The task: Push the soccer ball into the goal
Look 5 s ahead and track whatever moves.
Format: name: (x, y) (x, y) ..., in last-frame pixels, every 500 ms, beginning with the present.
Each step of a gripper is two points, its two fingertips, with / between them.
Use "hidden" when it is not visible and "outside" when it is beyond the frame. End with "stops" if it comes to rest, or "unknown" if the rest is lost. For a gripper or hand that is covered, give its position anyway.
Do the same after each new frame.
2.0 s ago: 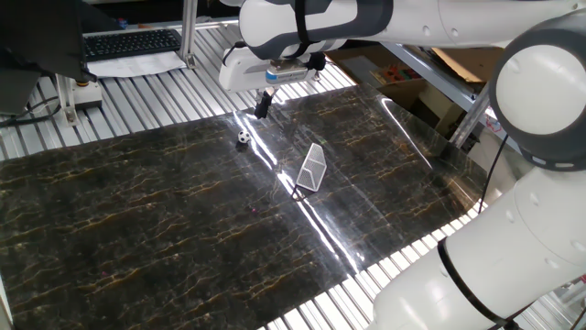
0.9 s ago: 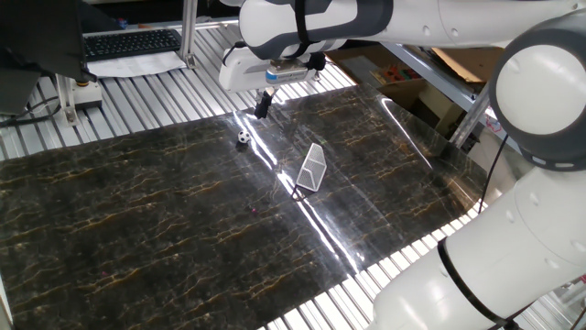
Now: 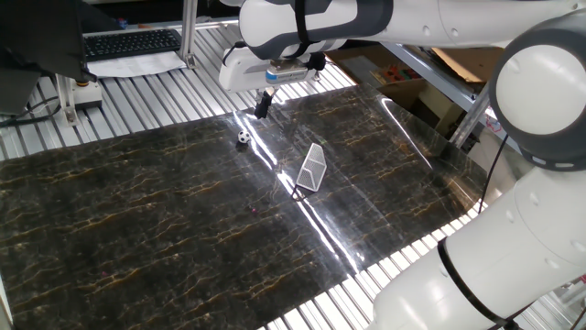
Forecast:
gripper: (261, 118)/(261, 118) (261, 118)/(261, 118) (261, 118)/(261, 118) (261, 119)/(261, 119) (261, 120)/(261, 120) (261, 121)/(261, 121) (259, 125)/(259, 125) (257, 136)/(257, 136) (254, 128)/(254, 128) (254, 128)/(254, 128) (246, 121)/(246, 121)

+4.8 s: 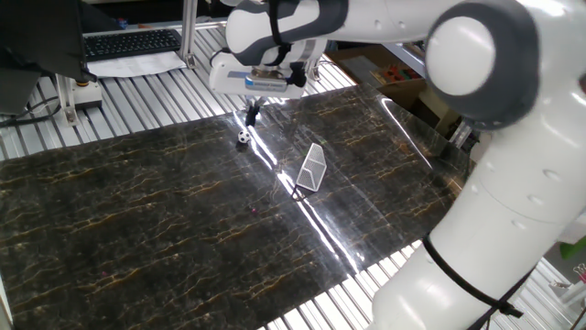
gripper: (250, 126)/(250, 126) (243, 116)/(243, 116) (239, 110)/(239, 110) (235, 109)/(235, 109) (232, 111)/(232, 111) (231, 112)/(231, 112) (231, 112)/(231, 112) (227, 121)/(227, 121) stops

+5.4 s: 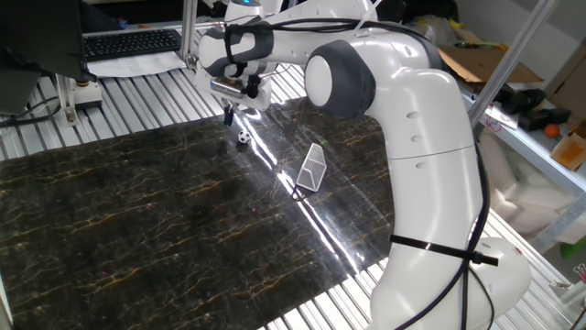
gripper: (228, 125)/(228, 125) (229, 126)/(229, 126) (229, 129)/(229, 129) (232, 131)/(232, 131) (235, 135)/(235, 135) (235, 132)/(235, 132) (237, 135)/(237, 135) (242, 137)/(242, 137) (242, 136)/(242, 136) (236, 138)/(236, 138) (237, 141)/(237, 141)

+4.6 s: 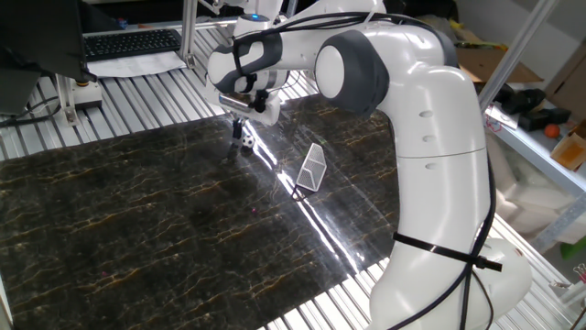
small black and white soccer ball: (248, 141) (248, 141) (248, 141) (248, 141) (250, 142) (252, 141) (252, 138) (252, 135) (252, 132) (252, 129) (252, 126)
gripper: (237, 138)/(237, 138) (238, 141)/(238, 141) (238, 140)/(238, 140) (240, 138)/(240, 138) (241, 139)/(241, 139) (241, 139)/(241, 139) (241, 139)/(241, 139) (255, 143)/(229, 135) (254, 134)/(228, 124) stops

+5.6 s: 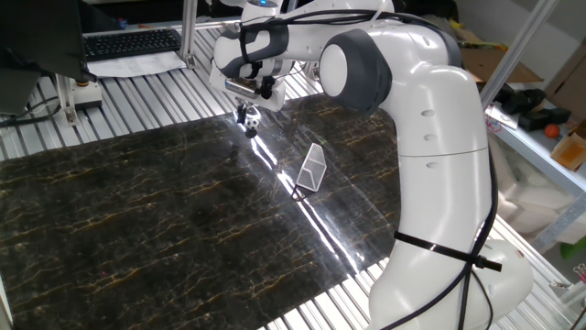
small black and white soccer ball: (252, 123) (252, 123) (252, 123) (252, 123) (252, 123) (252, 125) (254, 129) (257, 132) (268, 140) (278, 148) (285, 151)
gripper: (246, 127)/(236, 124) (241, 121)/(241, 121) (241, 113)/(241, 113) (243, 116)/(243, 116) (245, 117)/(245, 117) (251, 121)/(251, 121) (251, 125)/(251, 125) (251, 128)/(251, 128) (256, 131)/(256, 131) (254, 132)/(254, 132) (255, 139)/(255, 139)

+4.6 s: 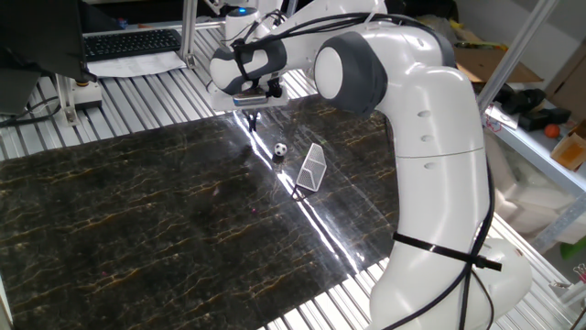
gripper: (254, 132)/(254, 132) (255, 139)/(255, 139) (262, 147)/(262, 147) (271, 138)/(271, 138) (273, 132)/(273, 132) (276, 138)/(276, 138) (279, 140)/(279, 140) (282, 142)/(282, 142) (280, 137)/(280, 137) (283, 143)/(283, 143) (282, 142)/(282, 142)

